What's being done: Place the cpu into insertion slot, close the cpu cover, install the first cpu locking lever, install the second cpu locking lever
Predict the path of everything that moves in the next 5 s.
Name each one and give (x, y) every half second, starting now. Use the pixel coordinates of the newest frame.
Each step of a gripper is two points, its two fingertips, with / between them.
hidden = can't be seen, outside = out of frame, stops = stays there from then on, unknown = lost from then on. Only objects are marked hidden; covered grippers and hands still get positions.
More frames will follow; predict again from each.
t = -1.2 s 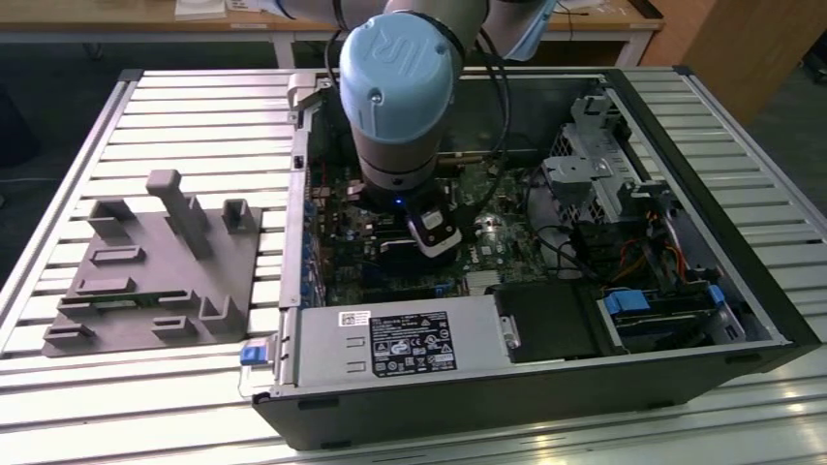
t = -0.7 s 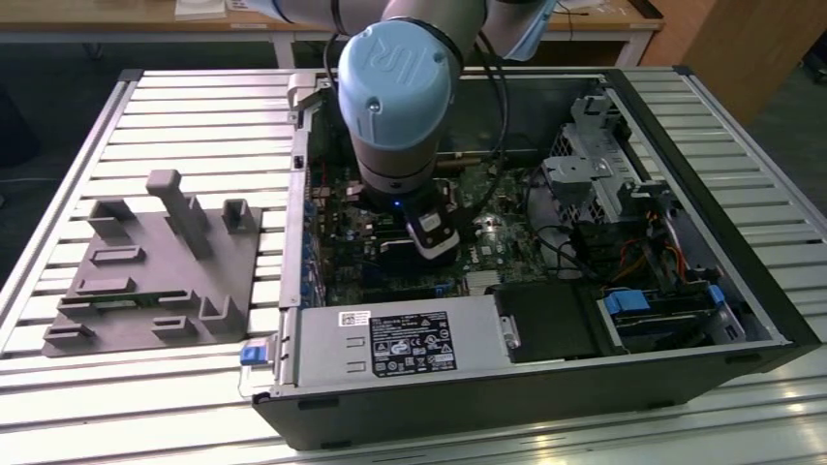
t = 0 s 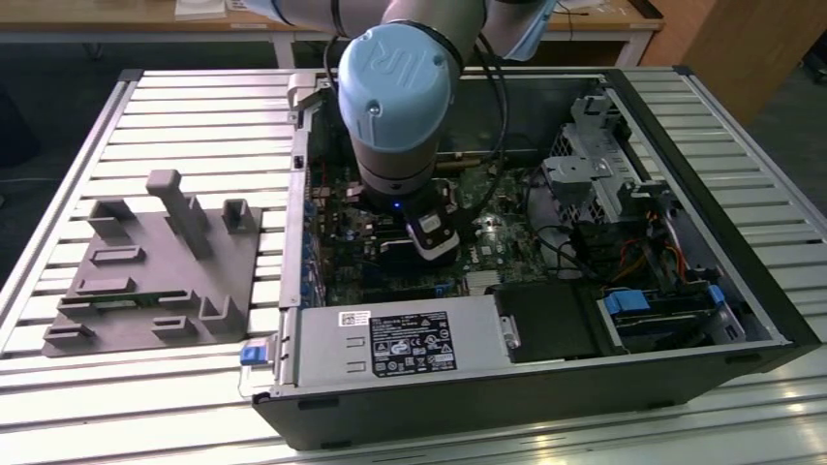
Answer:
gripper: (402, 221)/(401, 221) (402, 216)/(401, 216) (403, 210)/(403, 210) (408, 208)/(408, 208) (414, 211)/(414, 211) (419, 215)/(419, 215) (422, 213)/(421, 213) (423, 208)/(422, 208) (425, 208)/(425, 208) (427, 206)/(427, 206) (429, 202)/(428, 202)

